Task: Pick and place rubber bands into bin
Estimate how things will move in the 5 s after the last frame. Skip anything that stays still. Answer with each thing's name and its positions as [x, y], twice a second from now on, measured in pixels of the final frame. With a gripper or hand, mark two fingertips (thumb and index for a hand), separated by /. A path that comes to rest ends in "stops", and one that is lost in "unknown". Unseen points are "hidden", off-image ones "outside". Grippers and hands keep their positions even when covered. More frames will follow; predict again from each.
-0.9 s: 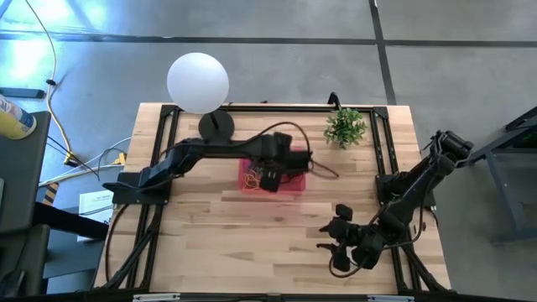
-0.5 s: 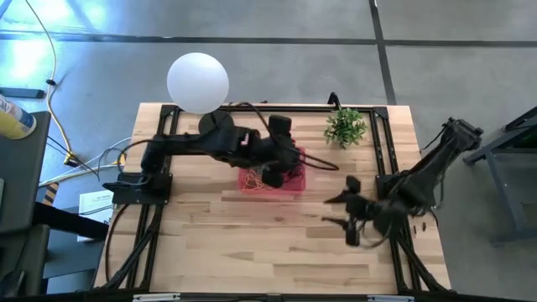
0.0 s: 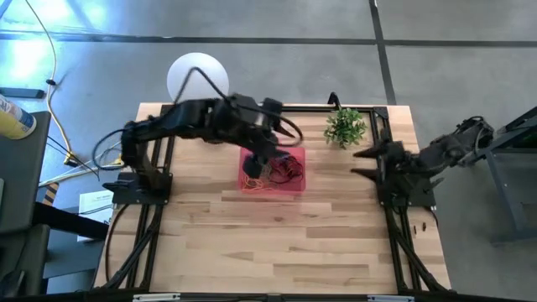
robot's left gripper: [295, 140]/[290, 154] [252, 145]/[251, 159] [215, 155]/[215, 168] [207, 159]/[208, 172] [207, 159]/[207, 172] [211, 166]/[211, 177] [213, 174]/[211, 185] stops
robot's right gripper: [348, 173]/[348, 159] [359, 161]/[360, 148] [359, 170]/[357, 158] [352, 181]/[349, 170] [342, 186]/[338, 176] [338, 180]/[336, 170] [332, 177]/[332, 168] [332, 164]/[335, 156] [331, 177]/[332, 166] stops

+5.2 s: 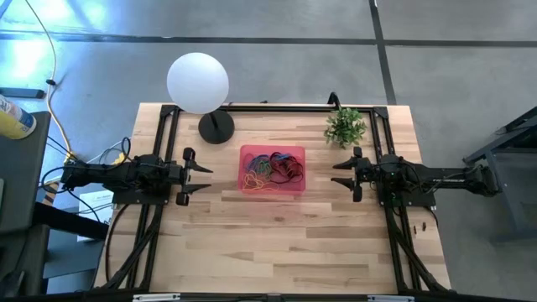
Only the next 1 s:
human hand: outside [0, 281]/[5, 278] [3, 281]/[22, 275]

